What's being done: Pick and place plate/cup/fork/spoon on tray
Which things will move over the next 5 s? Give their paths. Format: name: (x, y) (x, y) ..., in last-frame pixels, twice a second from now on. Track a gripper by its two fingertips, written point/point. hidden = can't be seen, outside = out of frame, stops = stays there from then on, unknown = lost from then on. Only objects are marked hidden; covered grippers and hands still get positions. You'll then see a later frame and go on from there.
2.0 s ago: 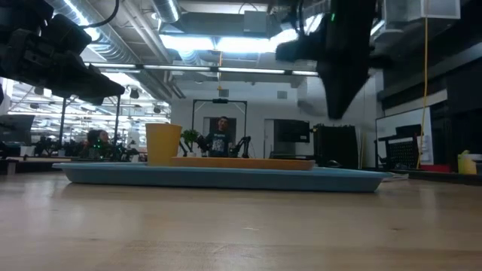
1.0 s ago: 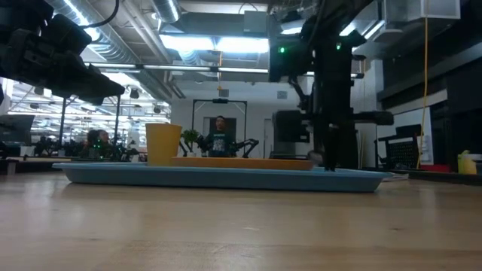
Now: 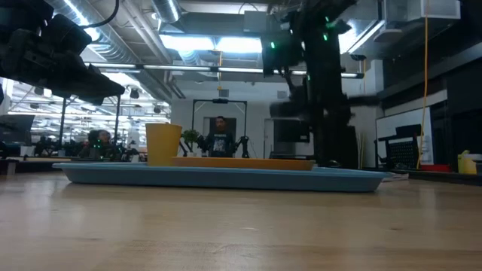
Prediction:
robot's right gripper: (324, 157)/(330, 156) (351, 58)/(356, 64) outside outside outside outside outside outside outside outside (155, 24)/(156, 25)

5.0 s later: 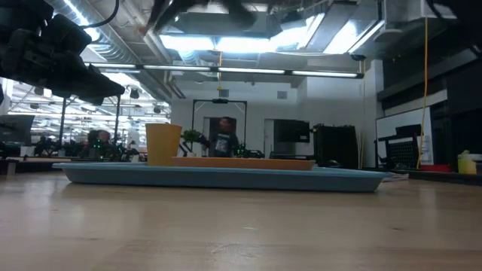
fork with orange handle: (148, 26) (140, 114) (144, 127) (148, 140) (150, 148) (152, 148) (154, 148) (161, 161) (165, 164) stops
robot's right gripper: (155, 24)/(156, 25) (150, 101)/(150, 102) (149, 145)/(149, 145) (149, 142)/(152, 143) (150, 141)/(153, 143) (151, 141)/(154, 143) (154, 142)/(157, 144) (154, 145)/(160, 148) (144, 138)/(151, 142) (131, 37)/(138, 43) outside

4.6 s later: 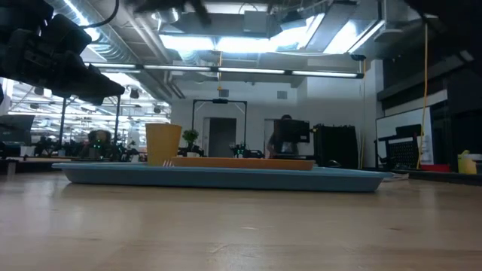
robot's right gripper: (128, 5)/(135, 13) outside outside outside outside/(382, 2) outside/(397, 2) outside outside outside outside (393, 60)/(392, 60)

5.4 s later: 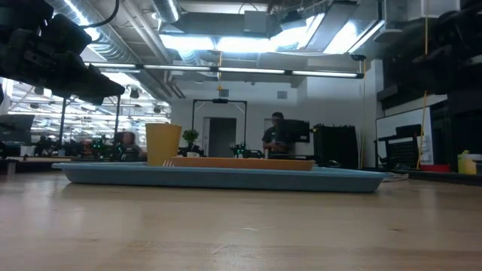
robot's left gripper: (123, 91)/(120, 89) (123, 91)/(120, 89) (123, 91)/(120, 90) (123, 91)/(120, 89) (123, 91)/(120, 89) (122, 66)/(119, 64) stops
robot's right gripper: (390, 72)/(389, 72) (385, 79)/(384, 79) (391, 62)/(390, 63) stops

